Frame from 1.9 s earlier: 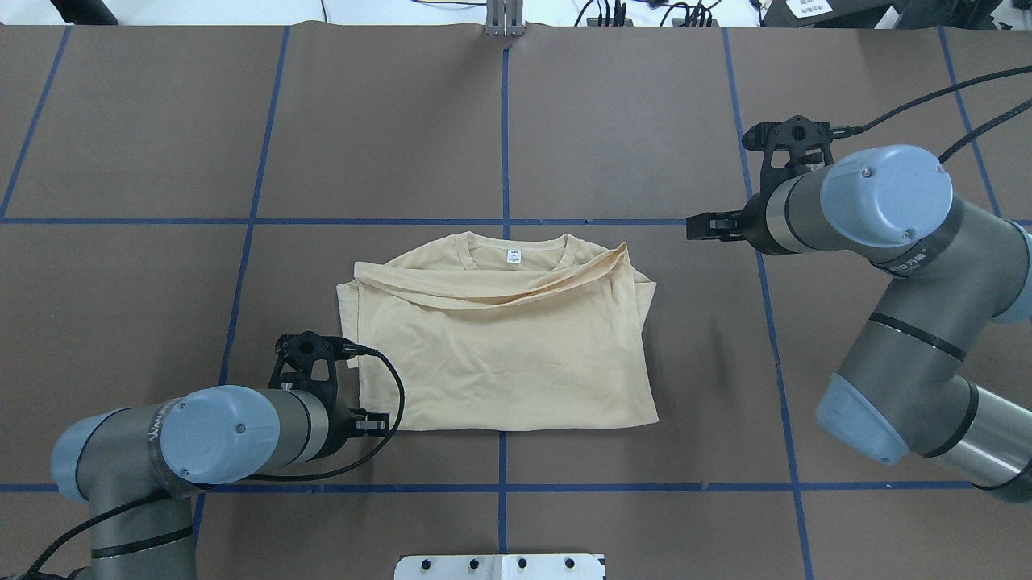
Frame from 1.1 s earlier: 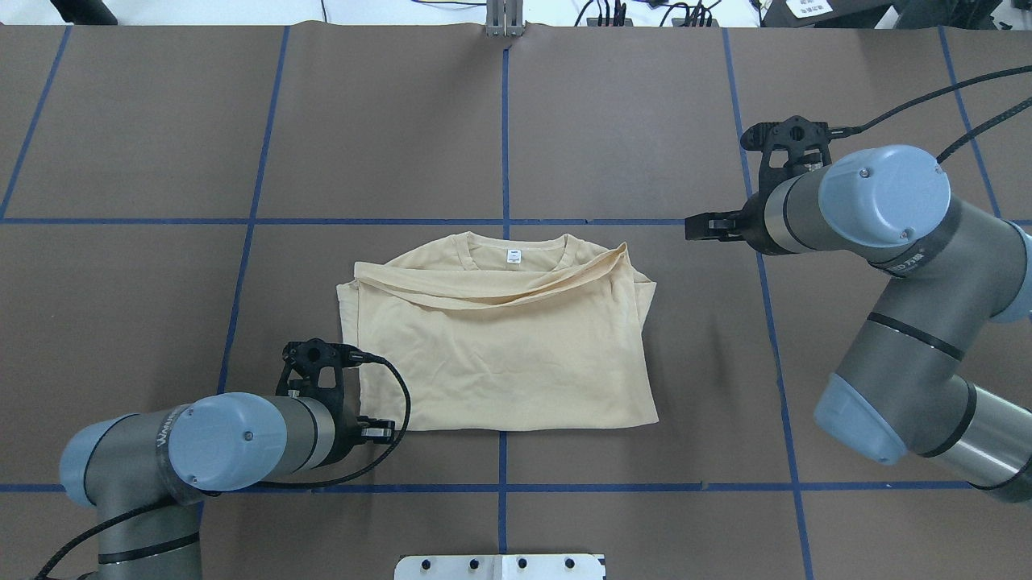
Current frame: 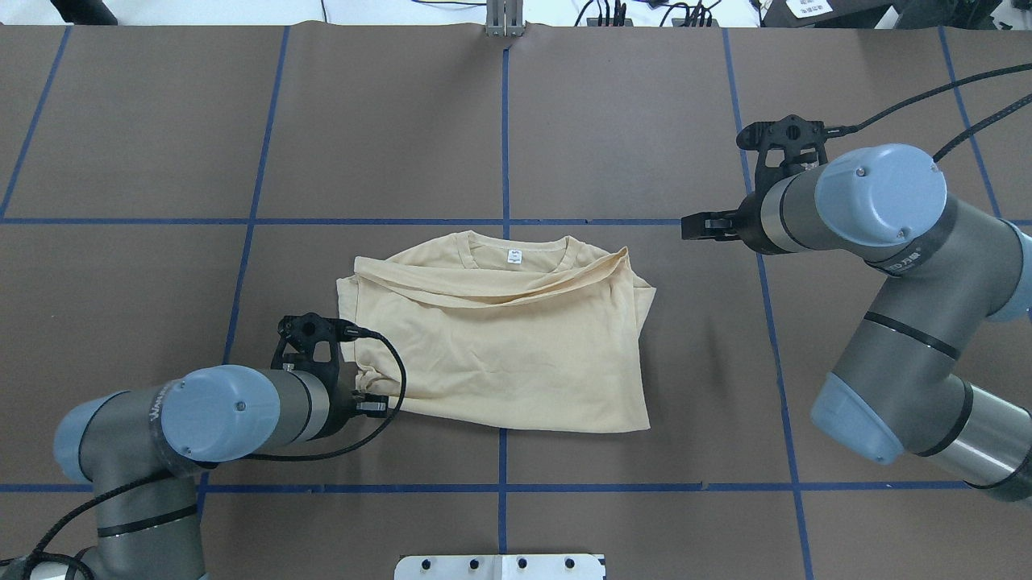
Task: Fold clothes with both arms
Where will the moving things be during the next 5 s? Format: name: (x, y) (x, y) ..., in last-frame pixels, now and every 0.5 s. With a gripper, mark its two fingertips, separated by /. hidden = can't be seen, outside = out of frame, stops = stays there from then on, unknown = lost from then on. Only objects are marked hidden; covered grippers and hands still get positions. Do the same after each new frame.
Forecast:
cream T-shirt: (498, 332) (463, 320) (424, 292) (403, 252) (398, 242) stops
robot's left gripper: (368, 401)/(369, 401) (311, 303)/(313, 303) (329, 164)/(330, 164) (353, 113)/(359, 115) (302, 102)/(343, 120) (273, 108)/(323, 132) (264, 112)/(315, 137) stops
robot's right gripper: (695, 232)/(759, 230) (694, 232)/(758, 231) (693, 234)/(757, 232) (690, 237)/(754, 235) (632, 232)/(695, 236) (515, 244)/(578, 260) (455, 274)/(503, 290) (462, 301)/(489, 310) (466, 306)/(492, 314) (463, 306)/(489, 314) (468, 311)/(483, 315)

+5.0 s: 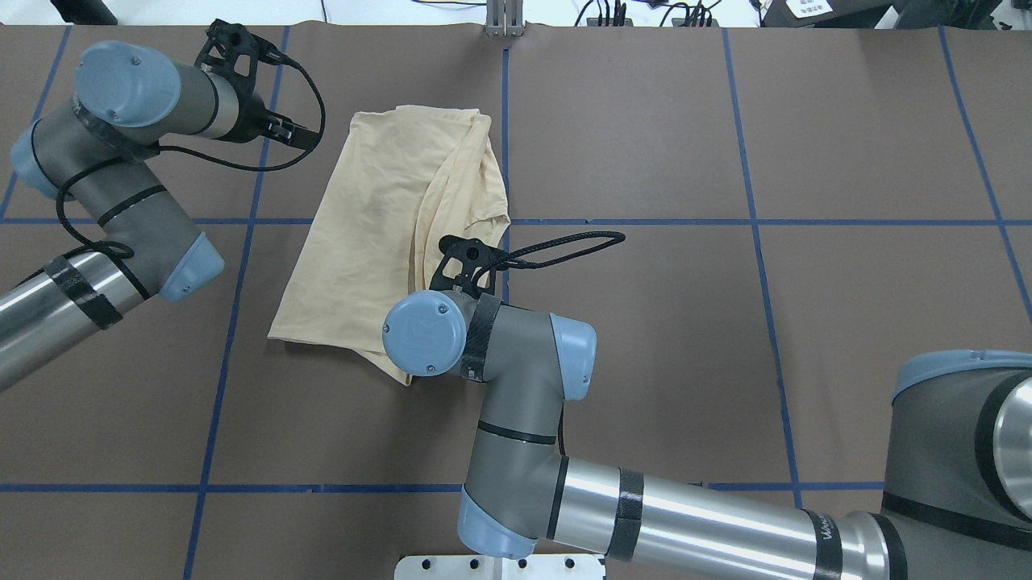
cream T-shirt: (398, 242) (412, 251) (460, 281) (465, 289) (470, 297) stops
robot's right gripper: (468, 311)/(483, 315) (497, 319)/(498, 320) (573, 340)/(574, 340) (567, 362)/(568, 363) (566, 373)/(571, 373) (533, 342)/(579, 347) (468, 301)/(531, 307) (467, 300)/(518, 297) (489, 309)/(528, 300) (552, 308)/(589, 292) (638, 311)/(682, 292)

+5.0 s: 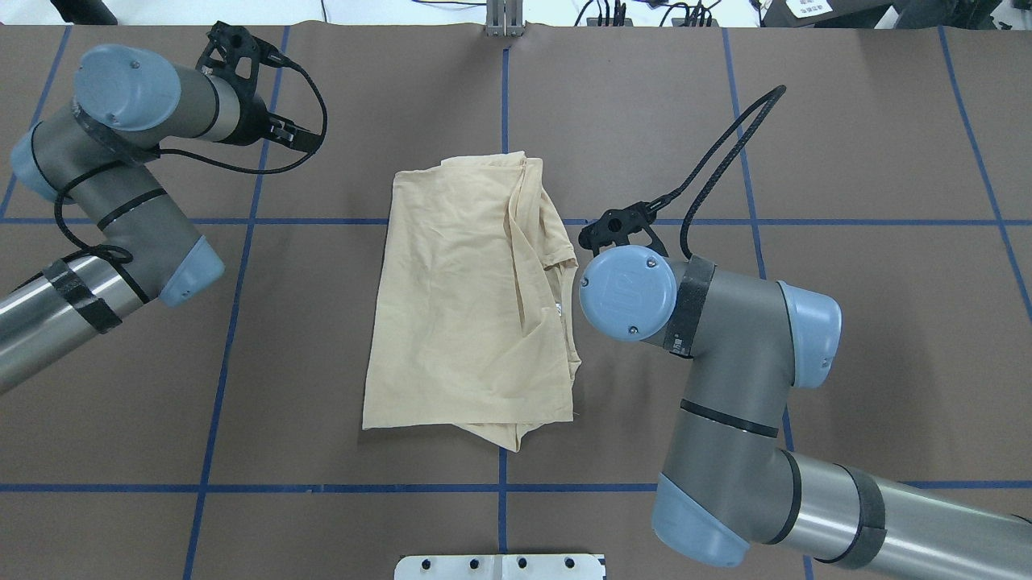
robot's left gripper: (265, 117)/(316, 141) (266, 116)/(316, 140) (267, 117)/(318, 140) (269, 119)/(320, 141) (269, 119)/(320, 142) (270, 120)/(321, 142) (271, 121)/(322, 143) (286, 140)/(338, 157) (310, 261)/(365, 270) (333, 362)/(390, 369) (354, 390)/(391, 394)
robot's right gripper: (637, 309)/(680, 291) (531, 246)/(580, 240) (492, 208)/(532, 209) (500, 215)/(525, 216) (510, 222)/(522, 222) (562, 224)/(562, 224) (576, 226)/(589, 225) (556, 212)/(608, 209) (578, 270)/(644, 275) (574, 309)/(641, 315) (573, 312)/(640, 318)

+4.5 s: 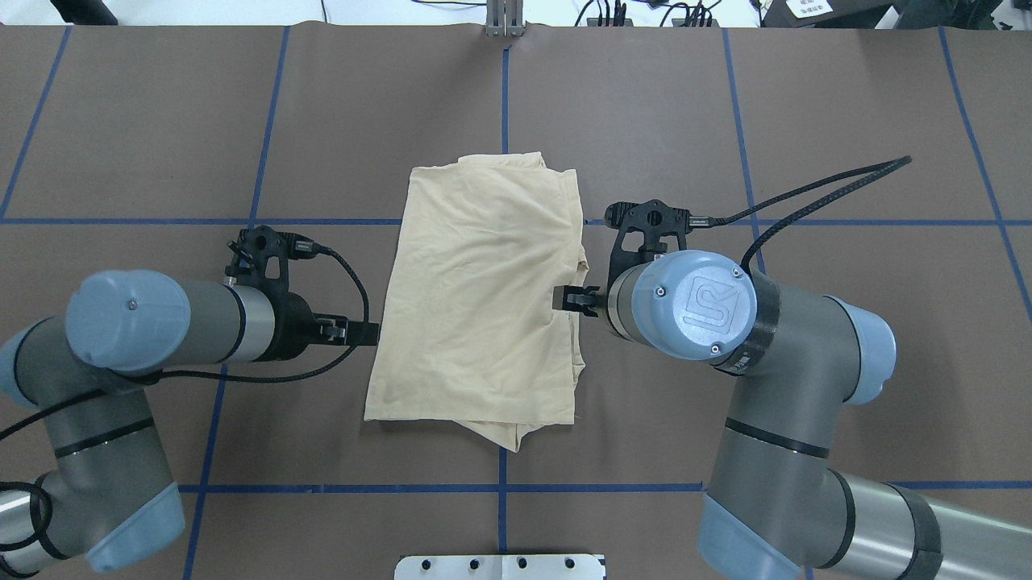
robot's left gripper: (332, 359)/(389, 365) (353, 389)/(390, 393) (359, 398)/(393, 402) (366, 409)/(397, 413) (375, 411)/(402, 415) (388, 410)/(390, 410) stops
robot's right gripper: (574, 308)/(641, 315) (574, 311)/(640, 318) (573, 313)/(640, 319) (573, 313)/(640, 320) (573, 315)/(639, 321) (571, 318)/(638, 324) (554, 353)/(617, 364) (547, 367)/(590, 376) (551, 368)/(586, 373) stops

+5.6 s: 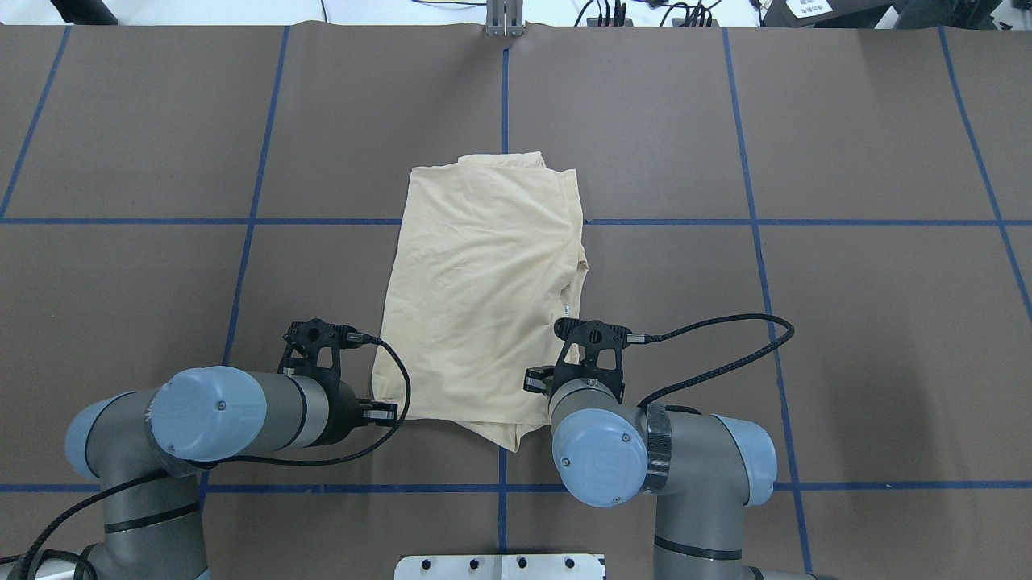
cream T-shirt: (482, 296) (483, 296) (485, 300) (495, 346) (500, 368) (498, 345) (493, 306) (496, 299) stops
robot's left gripper: (385, 410)/(386, 410) (388, 408)/(389, 408) (391, 409)/(393, 410) (399, 439)/(401, 439) (400, 456)/(402, 457) (421, 382)/(422, 382) (408, 304)/(409, 304) (401, 263)/(403, 263) (401, 238)/(403, 238) (361, 207)/(403, 215) (300, 166)/(357, 188)
robot's right gripper: (561, 369)/(575, 371) (569, 370)/(570, 370) (567, 364)/(568, 364) (586, 400)/(588, 401) (599, 406)/(600, 407) (599, 330)/(601, 330) (589, 284)/(591, 284) (572, 252)/(573, 252) (574, 238)/(577, 238) (552, 215)/(591, 220) (501, 237)/(564, 248)

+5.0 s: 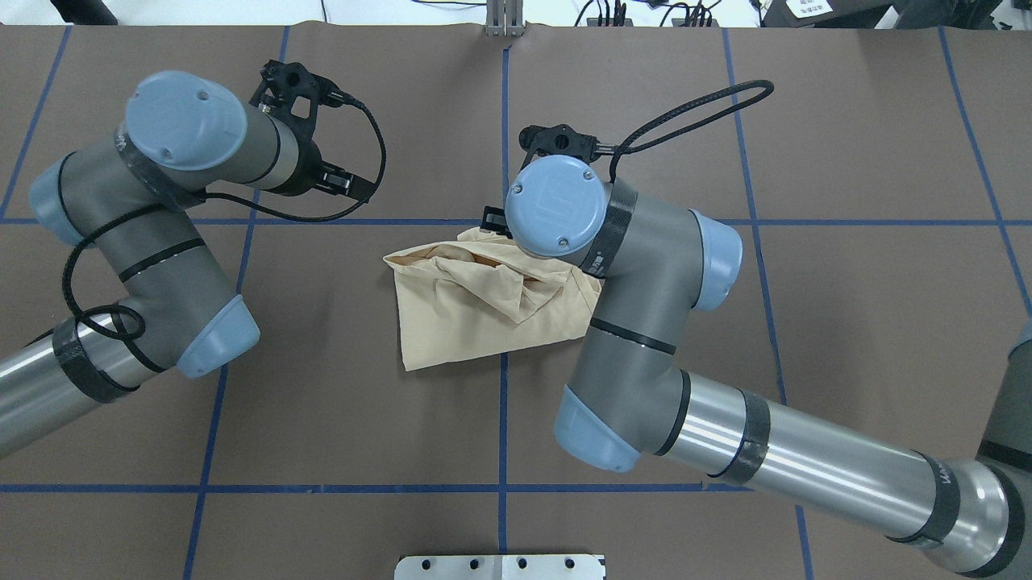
cream T-shirt: (497, 295) (501, 293) (501, 293) (501, 278) (501, 259) (501, 243) stops
robot's left gripper: (298, 165)/(355, 188) (280, 152)/(336, 178) (279, 152)/(335, 178) (279, 152)/(336, 177) (279, 152)/(335, 177) (276, 154)/(332, 179) (271, 156)/(328, 181) (231, 159)/(289, 187) (45, 125)/(114, 168) outside outside
robot's right gripper: (499, 239)/(562, 251) (433, 290)/(493, 307) (445, 303)/(487, 316) (461, 293)/(492, 300) (502, 215)/(502, 215) (502, 155)/(509, 156) (489, 156)/(536, 161) (578, 149)/(642, 148) (804, 159)/(876, 145) outside outside

